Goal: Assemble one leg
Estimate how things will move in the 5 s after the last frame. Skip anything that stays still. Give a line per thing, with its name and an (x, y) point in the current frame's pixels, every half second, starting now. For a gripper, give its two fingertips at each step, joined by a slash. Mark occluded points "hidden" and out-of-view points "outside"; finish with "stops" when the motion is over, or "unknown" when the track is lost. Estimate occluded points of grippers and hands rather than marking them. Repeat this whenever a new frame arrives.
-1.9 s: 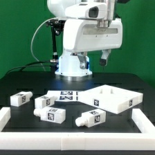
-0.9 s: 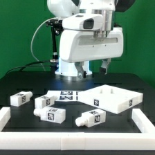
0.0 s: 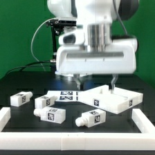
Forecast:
white table leg with tags: (91, 118) (91, 118) (91, 118) (90, 115) (87, 101) (84, 87) (81, 87) (74, 87) (69, 89) (65, 95) (64, 98)
gripper: (84, 86)/(108, 85) (88, 103)/(111, 105) (85, 114)/(104, 119) (91, 117)/(99, 119) (84, 92)/(92, 93) (84, 88)/(92, 89) (72, 81)/(81, 81) (69, 83)/(78, 83) (65, 88)/(73, 87) (59, 97)/(67, 97) (56, 98)/(69, 97)

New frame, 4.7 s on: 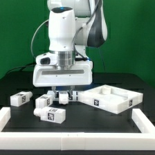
white square tabletop: (111, 99) (111, 99) (111, 99) (111, 99) (111, 99) (111, 99) (112, 99) (115, 100) (120, 95) (121, 88) (113, 91)
gripper: (58, 98)/(66, 97) (54, 98)/(71, 97) (58, 83)/(77, 81) (81, 88)/(100, 85) (85, 94)/(103, 91) (92, 102)/(107, 98) (90, 107)/(106, 103) (96, 105)/(100, 104) (96, 95)/(97, 95) (93, 88)/(95, 88) (81, 92)/(83, 92)

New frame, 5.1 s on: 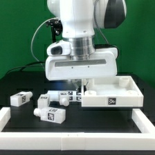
white square tabletop: (111, 92) (106, 97) (106, 106) (111, 116) (112, 120) (112, 124) stops
gripper: (82, 92)/(83, 92) (71, 99)/(73, 99) (71, 104)/(73, 104) (75, 114)/(77, 114) (77, 120)/(79, 120) (76, 124)/(80, 124) (68, 112)/(90, 111) (66, 106)/(91, 104) (47, 98)/(71, 97) (42, 93)/(64, 92) (35, 89)/(57, 88)

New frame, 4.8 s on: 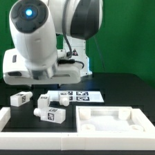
white table leg with tags: (44, 101) (44, 101) (44, 101) (44, 101) (46, 100) (54, 91) (63, 82) (74, 74) (91, 76) (109, 76) (128, 85)
gripper: (35, 88)/(56, 87) (33, 94)/(54, 94) (31, 96)/(52, 96) (32, 98)/(52, 98) (31, 101)/(52, 100) (39, 98)/(48, 98) (45, 84)/(55, 84) (69, 72)/(79, 71) (75, 70)/(86, 70) (96, 61)/(108, 61) (122, 71)/(134, 71)

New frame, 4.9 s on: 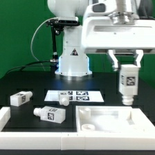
white table leg with tags: (129, 84) (127, 86) (134, 100) (138, 111) (138, 114) (138, 115) (137, 115) (137, 115) stops
gripper: (117, 69)/(129, 69) (120, 71)/(132, 72) (129, 86)/(141, 86) (131, 97)/(142, 97) (131, 101)/(143, 101) (126, 99)/(146, 99) (130, 106)/outside (132, 107)/(150, 106) (133, 108)/(146, 107) (131, 108)/(142, 110) (132, 107)/(138, 110)

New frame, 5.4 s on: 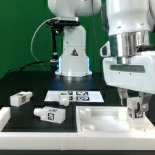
white table leg with tags: (136, 115) (136, 115) (134, 115) (133, 115) (133, 115) (135, 116) (138, 116) stops
white square tabletop: (112, 124) (112, 124) (111, 124) (109, 124) (109, 124) (111, 124) (112, 124) stops
gripper: (128, 106)/(141, 110) (122, 106)/(151, 107) (119, 110)/(145, 107) (124, 109)/(141, 108) (127, 109)/(140, 109) (135, 109)/(144, 112) (133, 106)/(148, 112) (128, 106)/outside (128, 108)/(152, 109) (133, 109)/(146, 111) (136, 108)/(143, 112)

